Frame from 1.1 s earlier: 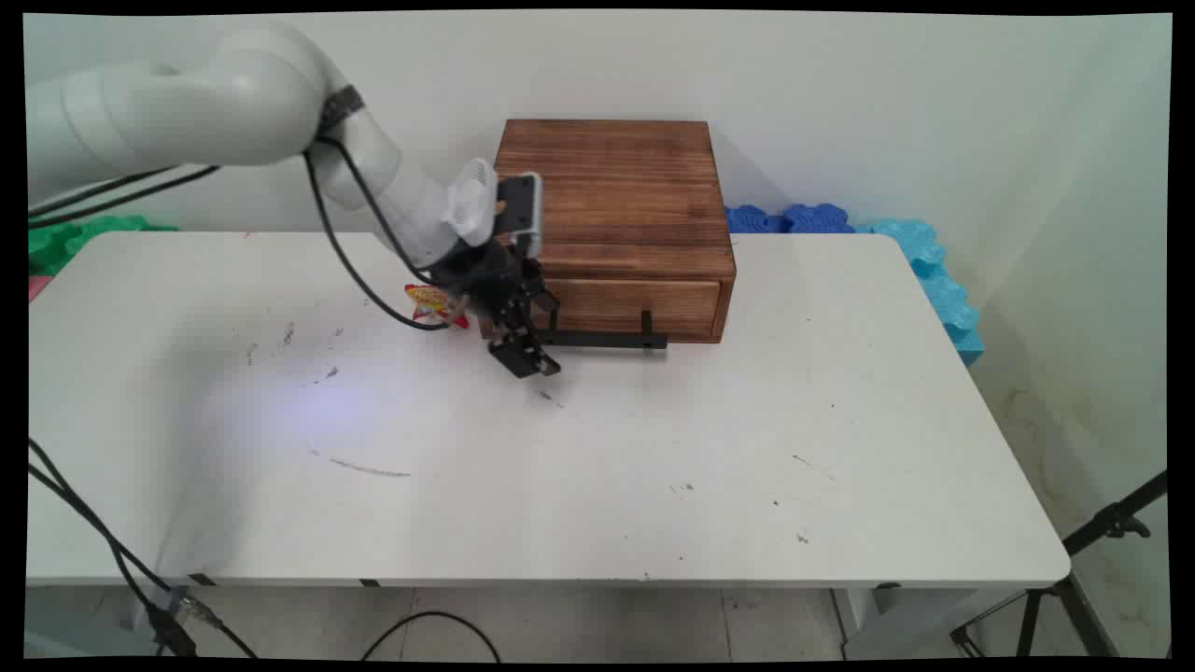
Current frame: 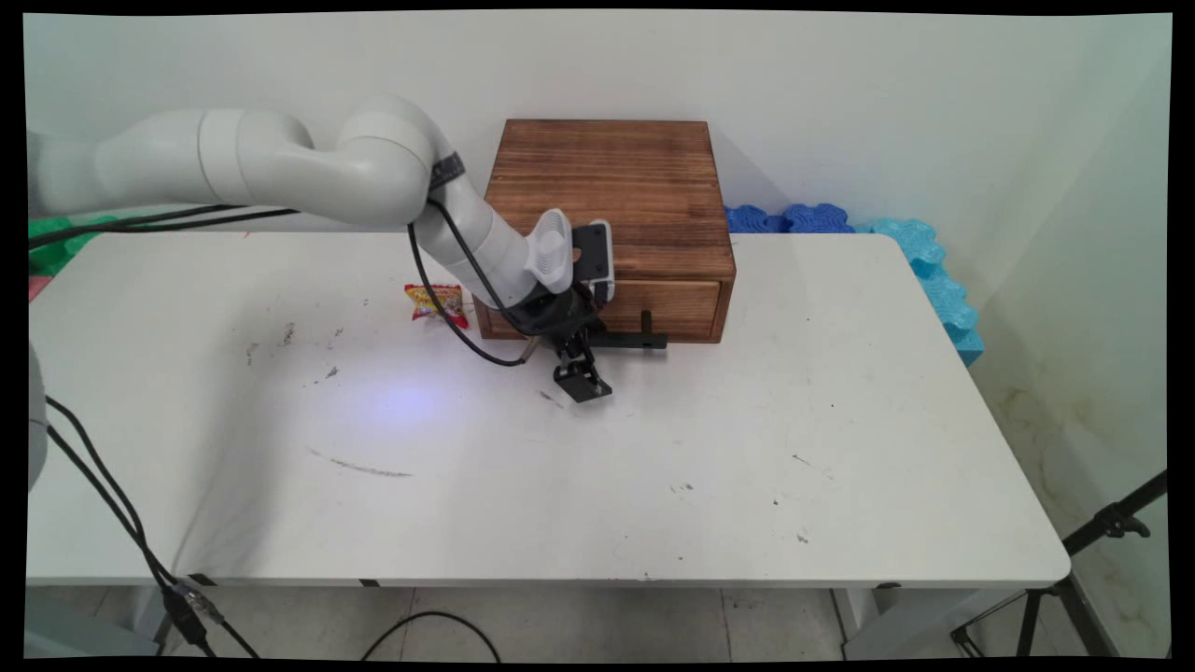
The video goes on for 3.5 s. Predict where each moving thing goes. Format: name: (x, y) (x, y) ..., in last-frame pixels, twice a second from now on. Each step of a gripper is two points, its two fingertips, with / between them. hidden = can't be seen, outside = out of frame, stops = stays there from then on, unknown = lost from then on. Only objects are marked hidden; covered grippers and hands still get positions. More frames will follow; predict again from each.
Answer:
wooden drawer with black handle: (603, 310) (603, 310) (603, 311) (603, 315) (603, 325) (603, 337) (602, 352) (601, 367)
blue box: hidden hidden hidden hidden hidden (625, 292) (624, 316) (624, 340)
black robot gripper: (605, 392)/(605, 329) (611, 397)/(611, 333) (614, 401)/(612, 337) (615, 411)/(613, 345) (617, 431)/(614, 363) (616, 458)/(613, 388) (612, 495)/(609, 420) (607, 531)/(605, 451)

